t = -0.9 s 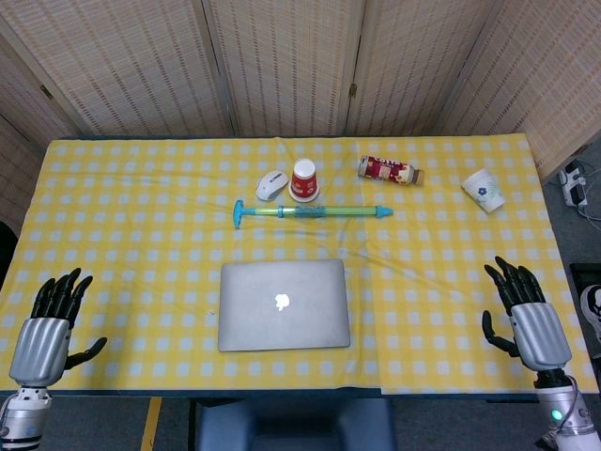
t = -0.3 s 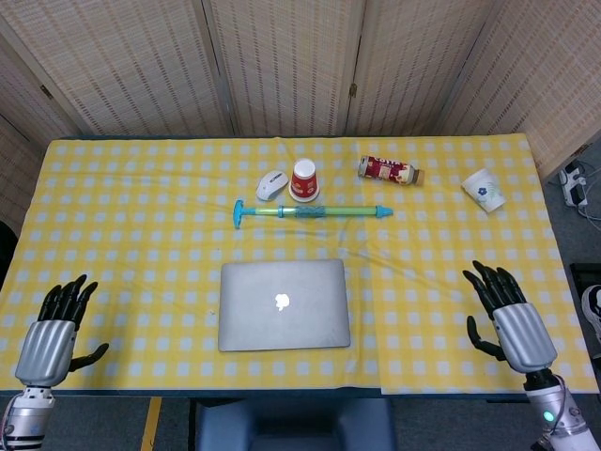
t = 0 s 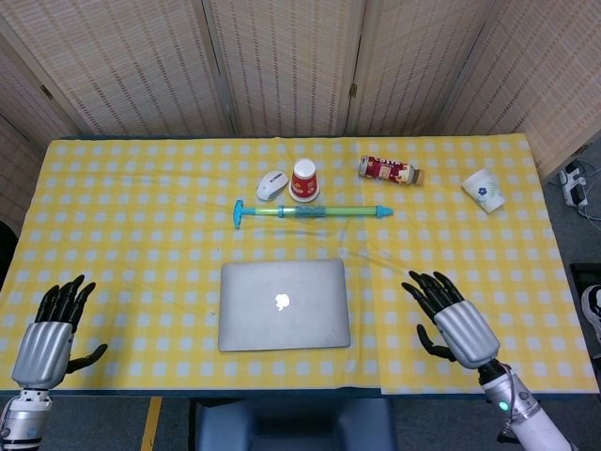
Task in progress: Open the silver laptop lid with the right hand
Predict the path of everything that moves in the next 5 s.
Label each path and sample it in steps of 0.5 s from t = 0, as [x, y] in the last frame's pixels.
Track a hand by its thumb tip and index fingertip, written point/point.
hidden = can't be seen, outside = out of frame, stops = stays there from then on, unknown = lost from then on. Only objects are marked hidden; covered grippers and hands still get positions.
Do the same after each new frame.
silver laptop: [284, 305] [284, 305] [284, 305] [284, 305] [284, 302] [285, 293] [285, 282] [284, 269] [283, 261] stops
left robot hand: [106, 346]/[95, 283] [107, 349]/[99, 286] [106, 350]/[97, 288] [103, 350]/[92, 288] [101, 350]/[90, 288] [102, 350]/[90, 288] [105, 348]/[94, 286] [130, 351]/[129, 289] [168, 346]/[184, 295] [202, 320]/[227, 295] [214, 318]/[238, 296]
right robot hand: [420, 325]/[403, 284] [341, 347]/[318, 303] [289, 358]/[264, 314] [277, 354]/[253, 312] [277, 348]/[254, 306] [278, 339]/[256, 301] [276, 323]/[253, 292] [273, 300]/[249, 267] [271, 281]/[247, 247] [272, 279]/[249, 244] [273, 275]/[251, 240]

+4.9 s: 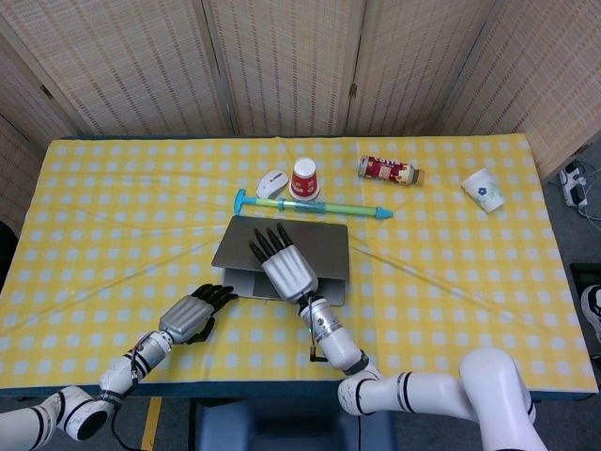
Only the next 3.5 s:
silver laptop: [283, 260] [285, 256] [285, 255] [285, 245] [285, 235] stops
left robot hand: [213, 319]/[238, 296] [217, 317]/[240, 295] [217, 316]/[240, 295] [216, 316]/[239, 295] [214, 316]/[237, 294] [209, 314]/[232, 292] [195, 307]/[219, 282] [164, 288]/[184, 255]
right robot hand: [272, 277]/[250, 241] [275, 271]/[255, 235] [288, 237]/[272, 198] [309, 204]/[299, 162] [328, 184]/[323, 140] [337, 180]/[331, 135] [356, 187]/[346, 142] [410, 210]/[400, 166]

